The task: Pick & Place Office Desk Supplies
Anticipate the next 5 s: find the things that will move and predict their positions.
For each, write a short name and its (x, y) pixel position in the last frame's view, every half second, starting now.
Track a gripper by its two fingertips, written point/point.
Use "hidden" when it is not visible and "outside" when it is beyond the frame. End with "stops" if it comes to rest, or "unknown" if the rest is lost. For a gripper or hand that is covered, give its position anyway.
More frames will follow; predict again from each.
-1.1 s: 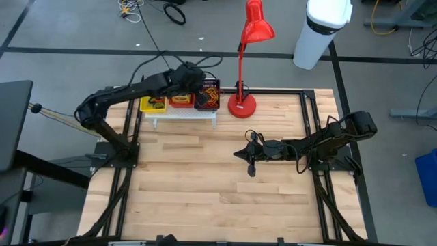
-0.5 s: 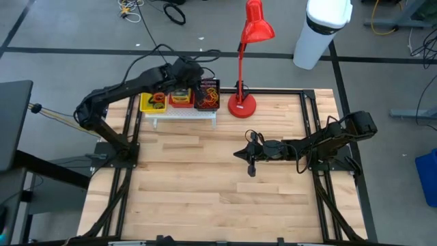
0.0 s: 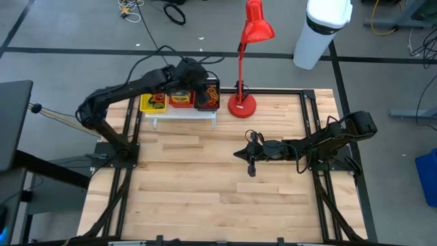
robot's left gripper: (206, 81)/(209, 86) (205, 86)/(207, 91) (205, 83)/(210, 94) (205, 127)/(205, 127) (184, 127)/(184, 128) (177, 129)/(177, 130) (170, 125)/(170, 125) stops
robot's right gripper: (234, 155)/(234, 154) (232, 147)/(232, 146) (231, 140)/(231, 139) (231, 142)/(232, 142) (257, 134)/(257, 134) (262, 138)/(262, 138) (274, 133)/(274, 133) stops

